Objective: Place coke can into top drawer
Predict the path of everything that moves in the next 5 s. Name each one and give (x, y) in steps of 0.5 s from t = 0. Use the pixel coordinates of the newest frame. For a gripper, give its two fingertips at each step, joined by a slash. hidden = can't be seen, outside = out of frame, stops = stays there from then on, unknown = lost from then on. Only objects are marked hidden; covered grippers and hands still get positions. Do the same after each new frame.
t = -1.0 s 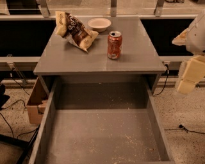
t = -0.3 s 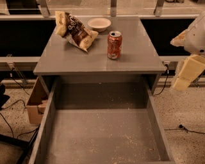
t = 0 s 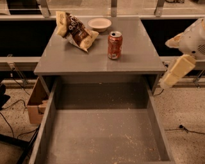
red coke can: (115, 45) (115, 45) (115, 45) (115, 45) (115, 45) (114, 45) (111, 45) (113, 45) (120, 43) (120, 53) (106, 76)
white gripper with yellow fingers: (163, 86)/(166, 44) (144, 71)/(154, 36) (131, 60)/(144, 29) (121, 55)/(136, 25) (112, 53)/(126, 27) (104, 52)/(115, 30) (99, 46)/(107, 33) (103, 45)/(110, 32) (109, 44)/(116, 29) (106, 55)/(115, 37) (92, 77)/(101, 60)

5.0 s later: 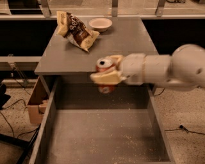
red coke can: (106, 76) (94, 89) (90, 94) (90, 100) (92, 109) (92, 112) (92, 115) (91, 116) (91, 121) stops
white gripper with yellow fingers: (92, 77)/(101, 60) (81, 90)/(90, 75) (78, 94)/(86, 80) (78, 101)/(86, 87) (82, 112)/(88, 97) (82, 115)/(87, 100) (82, 119)/(86, 103) (82, 122)/(88, 100) (83, 132)/(93, 94) (84, 128)/(93, 90) (87, 116)/(93, 79)

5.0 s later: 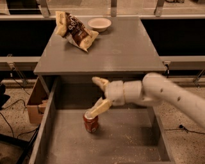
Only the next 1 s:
white gripper with yellow fingers: (87, 116)/(93, 79) (95, 91)/(97, 56) (107, 65)/(104, 34)

